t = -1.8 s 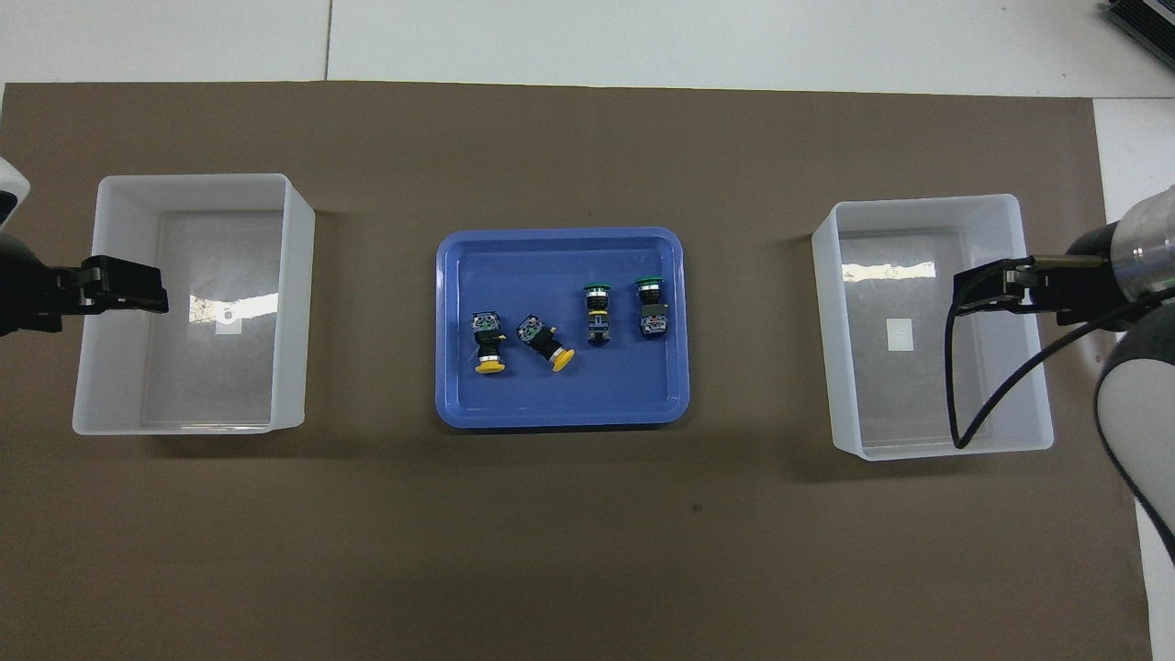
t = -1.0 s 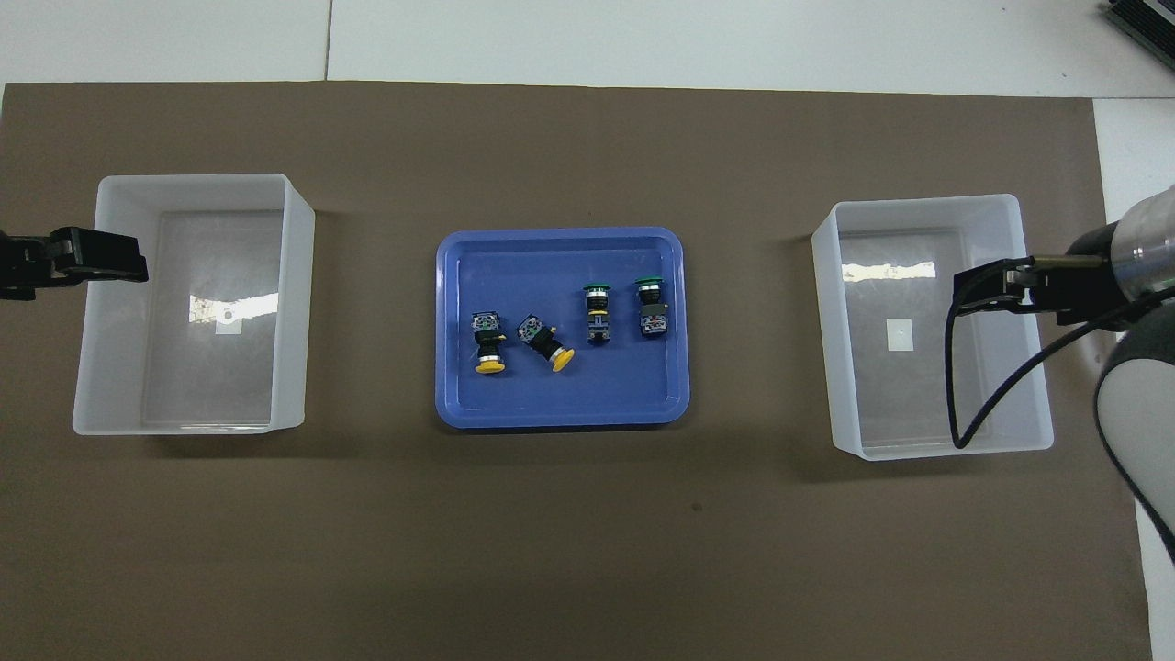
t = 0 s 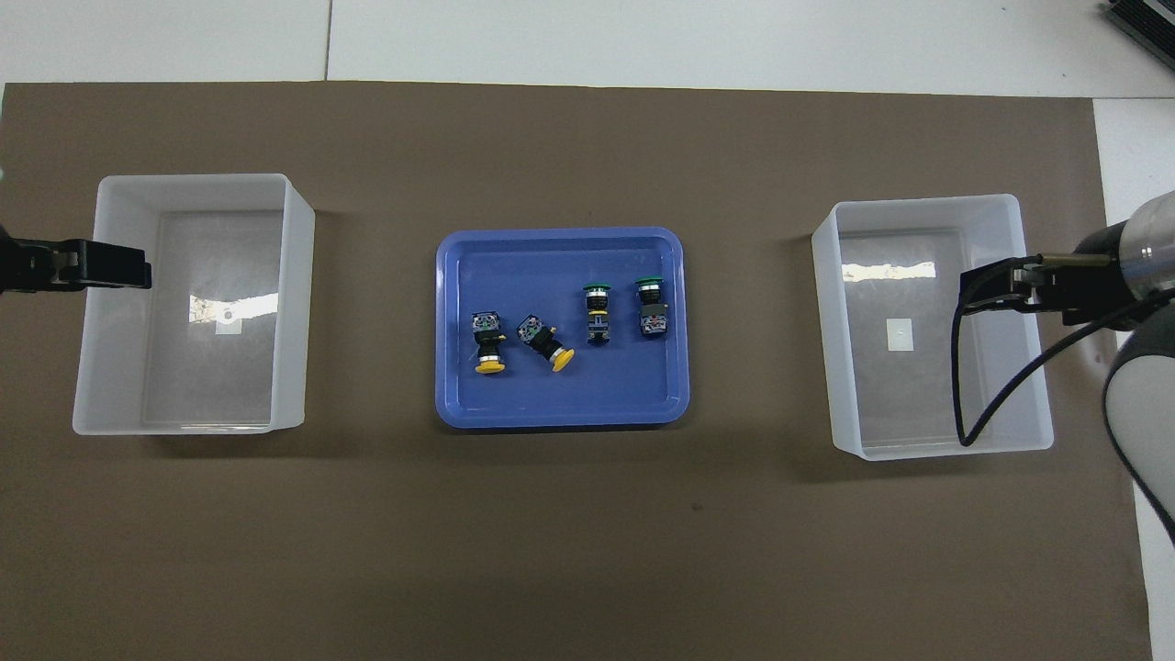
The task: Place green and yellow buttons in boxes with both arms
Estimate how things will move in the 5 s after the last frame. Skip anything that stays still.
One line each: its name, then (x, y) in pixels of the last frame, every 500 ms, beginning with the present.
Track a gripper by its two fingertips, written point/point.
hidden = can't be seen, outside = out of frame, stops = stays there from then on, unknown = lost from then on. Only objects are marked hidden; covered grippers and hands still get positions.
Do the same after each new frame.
yellow push button: (488, 343) (488, 343) (488, 343) (488, 343) (488, 343) (488, 343) (488, 343) (482, 330) (408, 276) (274, 240) (220, 242)
robot's left gripper: (133, 271)/(23, 275) (203, 291)/(104, 292) (385, 313)/(306, 327) (449, 323)/(379, 338) (487, 333)/(422, 349) (502, 335)/(443, 352) (498, 341)/(469, 350) (494, 328)/(472, 335) (418, 267)/(393, 274) (277, 245)/(250, 246) (206, 237)/(175, 236)
robot's right gripper: (1066, 313)/(968, 304) (1063, 313)/(965, 304) (1058, 313)/(960, 305) (1057, 306)/(959, 298) (1055, 299)/(958, 291) (1047, 293)/(951, 284) (979, 287)/(888, 276) (899, 279)/(815, 267) (792, 281)/(718, 270) (714, 301)/(662, 295) (681, 312)/(639, 310)

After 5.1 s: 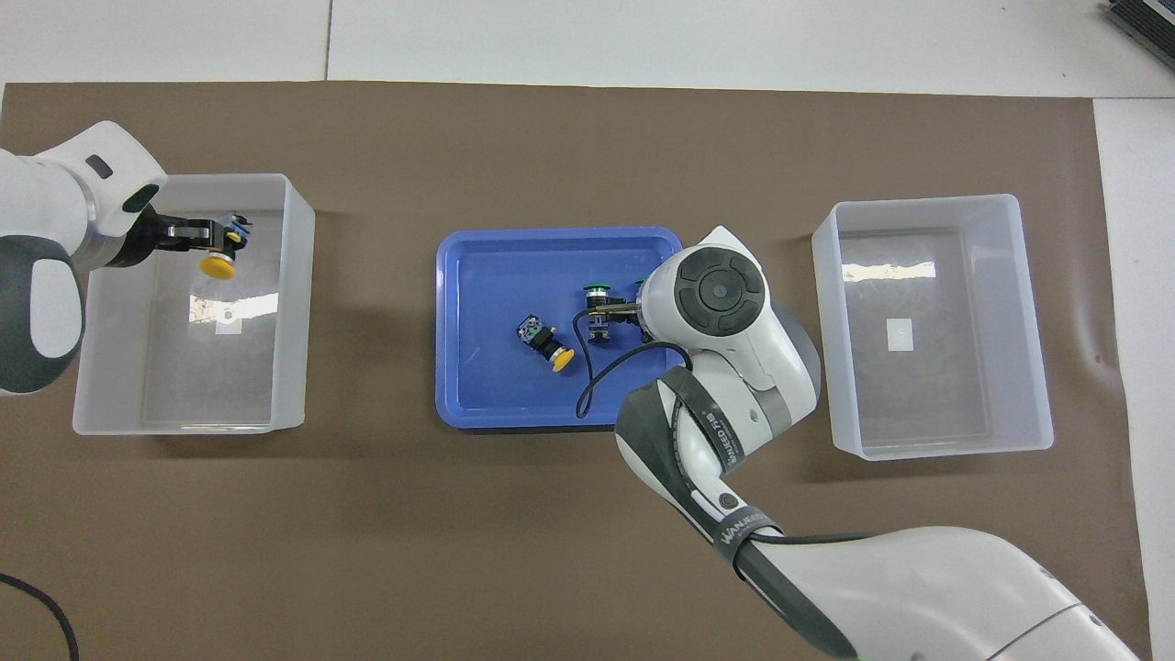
yellow push button: (226, 246) (266, 270) (272, 274) hidden (272, 274) stops
yellow push button: (545, 343) (545, 343) (545, 343) (545, 343) (545, 343) (545, 343) (545, 343) (549, 342) (529, 317) (500, 284) (344, 252)
green push button: (652, 307) hidden hidden hidden (668, 286) (757, 279) (863, 291) (918, 306) (910, 305) (909, 305) hidden
robot's left gripper: (209, 235)/(171, 234) (223, 223)/(160, 221) (337, 224)/(277, 236) (412, 233)/(360, 259) (477, 261)/(434, 295) (538, 310)/(499, 346) (570, 334)/(535, 369) (562, 342)/(546, 357) (543, 320)/(527, 336) (464, 256)/(447, 273) (344, 247)/(321, 260)
robot's right gripper: (677, 314)/(634, 313) (677, 316)/(635, 316) (669, 317)/(628, 318) (667, 318)/(631, 318) (687, 296)/(659, 293) (810, 294)/(778, 290) (911, 315)/(879, 316) (931, 322)/(903, 324) (926, 317)/(898, 319) (967, 296)/(900, 301) (881, 277)/(808, 276)

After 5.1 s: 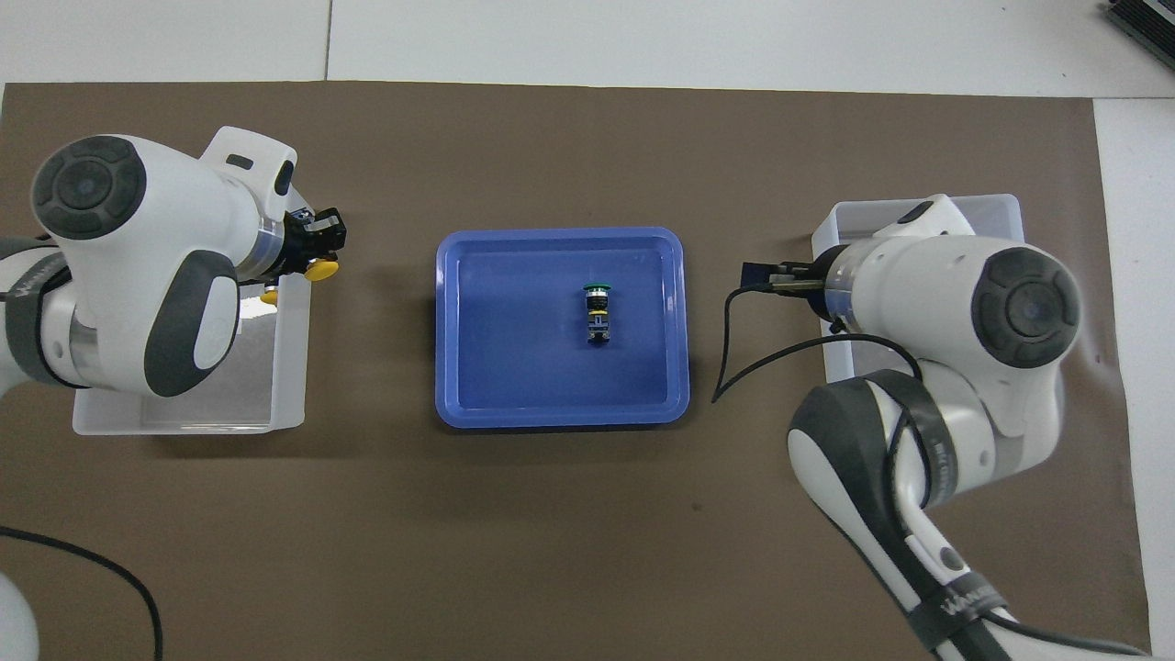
yellow push button: (310, 246) (274, 244) (179, 253) (109, 255) (162, 314) stops
green push button: (597, 314) (597, 314) (597, 314) (597, 314) (649, 288) (774, 260) (899, 281) (961, 309) stops
robot's left gripper: (326, 249)/(303, 260) (231, 258)/(206, 263) (185, 264)/(159, 266) (110, 263)/(77, 266) (105, 237)/(21, 245) (117, 232)/(31, 236) (118, 253)/(28, 253) (155, 276)/(59, 262) (147, 277)/(49, 264) (145, 273)/(45, 260) (174, 274)/(74, 261)
robot's right gripper: (844, 279)/(771, 275) (679, 289)/(610, 285) (632, 308)/(567, 313) (622, 319)/(581, 324) (664, 287)/(641, 287) (796, 264)/(771, 262) (914, 290)/(888, 290) (981, 319)/(956, 321) (961, 324)/(939, 326) (958, 321)/(935, 323) (981, 313)/(927, 317)

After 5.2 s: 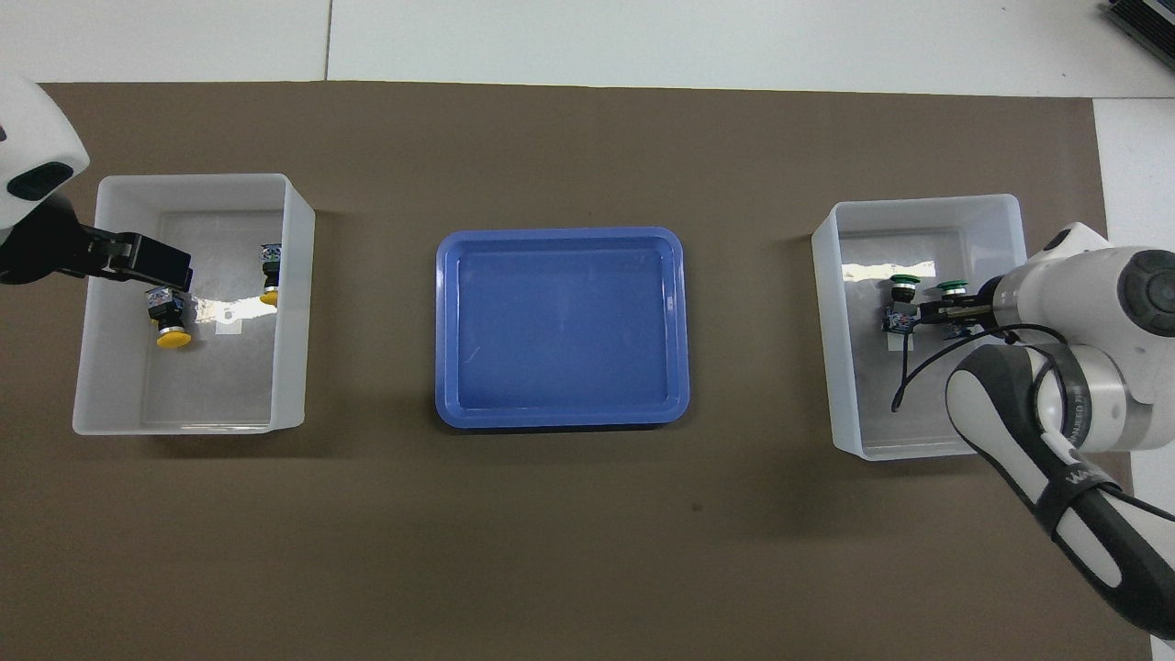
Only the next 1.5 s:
robot's left gripper: (169, 274)/(69, 262) (148, 270)/(45, 259) stops
robot's right gripper: (992, 307)/(937, 311) (1028, 286)/(964, 289) (1047, 284)/(963, 272) (1064, 295)/(968, 279)

